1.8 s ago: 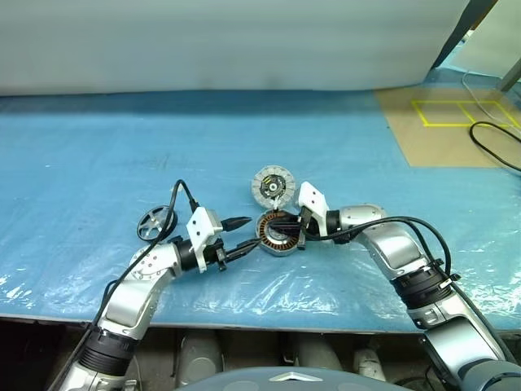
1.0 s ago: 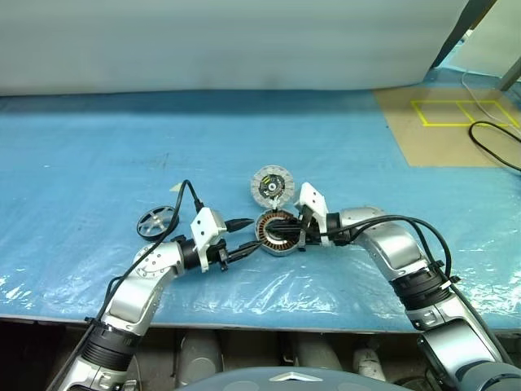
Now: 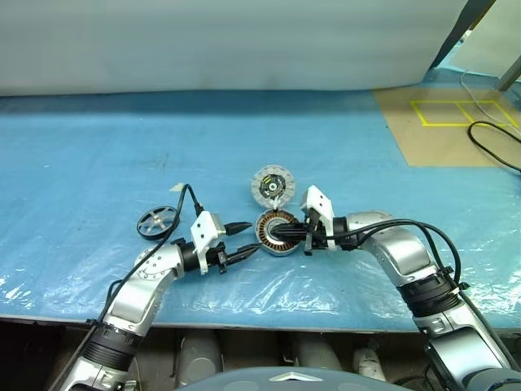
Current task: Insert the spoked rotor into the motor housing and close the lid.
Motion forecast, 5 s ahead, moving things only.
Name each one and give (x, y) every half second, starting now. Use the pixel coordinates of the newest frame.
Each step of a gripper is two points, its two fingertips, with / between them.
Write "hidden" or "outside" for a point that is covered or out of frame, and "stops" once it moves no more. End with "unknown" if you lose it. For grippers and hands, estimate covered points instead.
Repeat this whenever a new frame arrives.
spoked rotor: (157, 223) (157, 223) (158, 222) (158, 223) (158, 223) (158, 223) (159, 222) (161, 222) (163, 222) (166, 223) (190, 215)
left gripper: (253, 224)/(263, 244) (254, 222)/(264, 243) (254, 222)/(264, 242) (231, 212)/(243, 230) (180, 193)/(191, 211) (158, 191)/(164, 210) (155, 197)/(157, 215) (164, 206)/(162, 224) (167, 211)/(163, 229) (169, 213)/(165, 229) (190, 205)/(188, 220)
right gripper: (270, 230)/(270, 233) (267, 214)/(267, 218) (271, 220)/(271, 224) (281, 215)/(281, 218) (279, 208)/(279, 211) (290, 215)/(290, 218) (294, 219)/(294, 221) stops

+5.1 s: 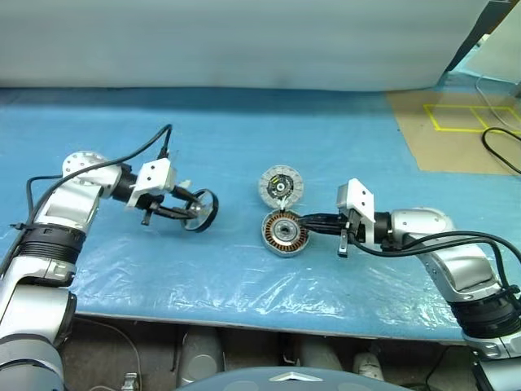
spoked rotor: (200, 211) (268, 220) (287, 218) (292, 228) (292, 230) (291, 231) (293, 232) (296, 238) stops
motor housing with copper coils: (286, 234) (285, 233) (294, 236) (297, 242) (296, 242) stops
round silver motor lid: (281, 187) (279, 187) (294, 189) (294, 192) (293, 192) stops
left gripper: (199, 201)/(197, 216) (268, 209)/(263, 225) (285, 207)/(279, 223) (292, 216)/(284, 233) (292, 218)/(284, 235) (291, 218)/(282, 236) (291, 216)/(281, 238) (291, 207)/(280, 238) (271, 197)/(274, 228) (249, 204)/(262, 230) (250, 204)/(263, 230)
right gripper: (298, 220)/(298, 222) (323, 226)/(323, 229) (327, 238)/(327, 240) (328, 238)/(328, 241) (328, 238)/(328, 240) (327, 239)/(327, 242) (325, 241)/(325, 244) (323, 238)/(323, 241) (305, 228)/(305, 230) (283, 225)/(283, 228) (278, 225)/(278, 227)

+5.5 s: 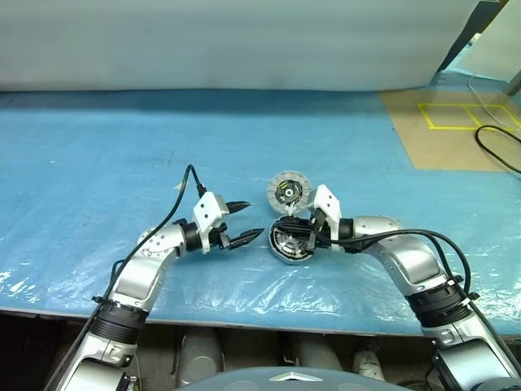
round silver motor lid: (289, 192) (287, 193) (288, 192) (290, 192) (290, 192) (295, 193) (301, 195) (304, 220) (307, 240) (305, 239) (302, 238)
left gripper: (252, 204)/(265, 229) (252, 205)/(266, 230) (251, 206)/(266, 230) (248, 190)/(262, 210) (240, 168)/(251, 175) (267, 174)/(272, 178) (291, 177)/(293, 181) (301, 200)/(305, 206) (311, 210)/(315, 216) (285, 207)/(294, 225) (259, 204)/(272, 235)
right gripper: (274, 224)/(274, 226) (276, 227)/(276, 230) (280, 230)/(280, 233) (291, 205)/(291, 207) (296, 230)/(296, 232) (289, 234)/(289, 237) (282, 240)/(282, 244) (305, 234)/(305, 237) (318, 226)/(318, 230) (313, 224)/(309, 240) (307, 222)/(299, 250)

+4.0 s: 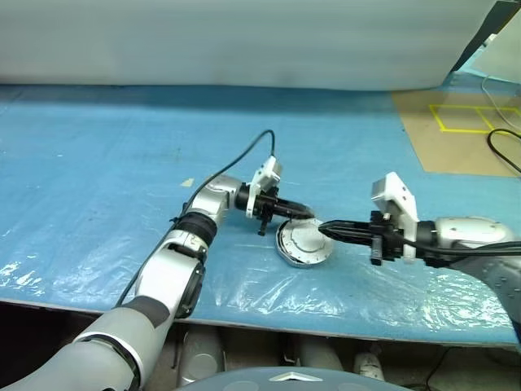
motor housing with copper coils: (301, 244) (300, 243) (299, 242) (298, 244) (297, 248) (296, 252) (296, 253) (294, 253) (289, 251) (287, 241) (285, 235)
round silver motor lid: (307, 240) (305, 239) (302, 238) (300, 240) (299, 244) (297, 249) (296, 249) (294, 248) (289, 247) (287, 237) (285, 231)
left gripper: (311, 210)/(315, 216) (285, 207)/(294, 225) (259, 204)/(272, 235) (247, 207)/(262, 241) (243, 207)/(259, 241) (239, 207)/(255, 240) (238, 211)/(254, 248) (236, 215)/(252, 253) (237, 215)/(254, 253) (244, 216)/(260, 252) (252, 213)/(265, 242)
right gripper: (318, 226)/(318, 230) (313, 224)/(309, 240) (307, 222)/(299, 250) (303, 220)/(294, 253) (303, 217)/(294, 251) (302, 215)/(294, 249) (295, 228)/(289, 266) (291, 227)/(287, 261) (286, 229)/(282, 260) (285, 220)/(279, 248) (284, 214)/(277, 241)

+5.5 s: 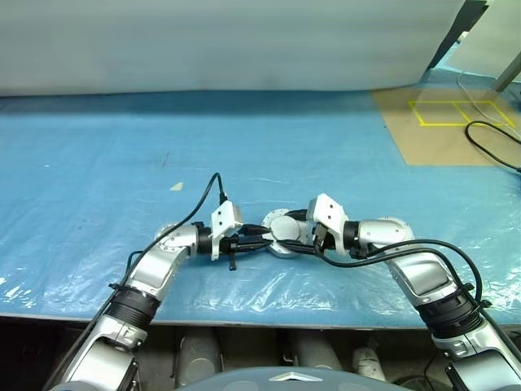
motor housing with copper coils: (286, 235) (288, 232) (288, 232) (290, 233) (291, 234) (287, 232) (289, 230) (295, 232) (299, 232) stops
round silver motor lid: (286, 231) (288, 228) (288, 228) (290, 229) (291, 229) (284, 228) (285, 226) (294, 227) (299, 228) stops
left gripper: (271, 231)/(274, 242) (273, 226)/(273, 228) (273, 225)/(273, 227) (273, 225)/(273, 227) (273, 225)/(273, 227) (269, 226)/(269, 228) (268, 228)/(268, 231) (269, 234)/(269, 236) (265, 230)/(265, 232) (263, 221)/(263, 224) (282, 229)/(282, 232)
right gripper: (284, 214)/(277, 241) (287, 212)/(278, 238) (287, 211)/(278, 237) (290, 206)/(278, 235) (305, 181)/(290, 200) (305, 223)/(301, 228) (305, 230)/(302, 229) (315, 233)/(312, 231) (320, 234)/(316, 233) (318, 234)/(315, 231) (315, 233)/(311, 230)

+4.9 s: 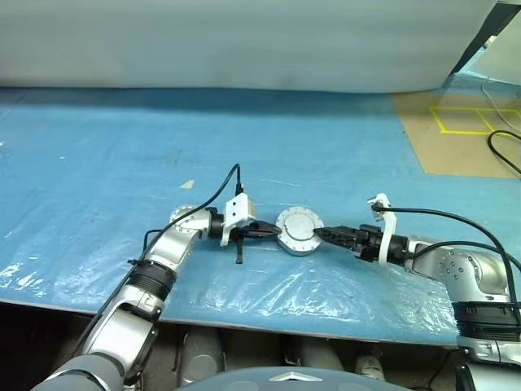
motor housing with copper coils: (300, 233) (300, 232) (300, 231) (298, 232) (297, 232) (296, 231) (289, 230) (275, 229) (264, 207) (254, 186) (250, 176)
round silver motor lid: (300, 229) (300, 228) (300, 227) (298, 229) (297, 230) (296, 229) (289, 228) (275, 227) (263, 206) (253, 184) (250, 174)
left gripper: (282, 230)/(282, 232) (284, 228)/(284, 230) (286, 226)/(286, 228) (283, 230)/(283, 233) (282, 231)/(282, 234) (280, 230)/(280, 232) (274, 230)/(274, 232) (265, 213)/(265, 216) (234, 195)/(232, 199) (211, 183)/(208, 189) (226, 181)/(226, 189)
right gripper: (317, 233)/(313, 231) (310, 231)/(303, 226) (304, 229)/(294, 221) (306, 226)/(300, 219) (306, 226)/(300, 218) (305, 223)/(300, 216) (300, 221)/(295, 213) (287, 219)/(282, 213) (277, 197)/(272, 190) (269, 175)/(264, 168) (265, 164)/(260, 158)

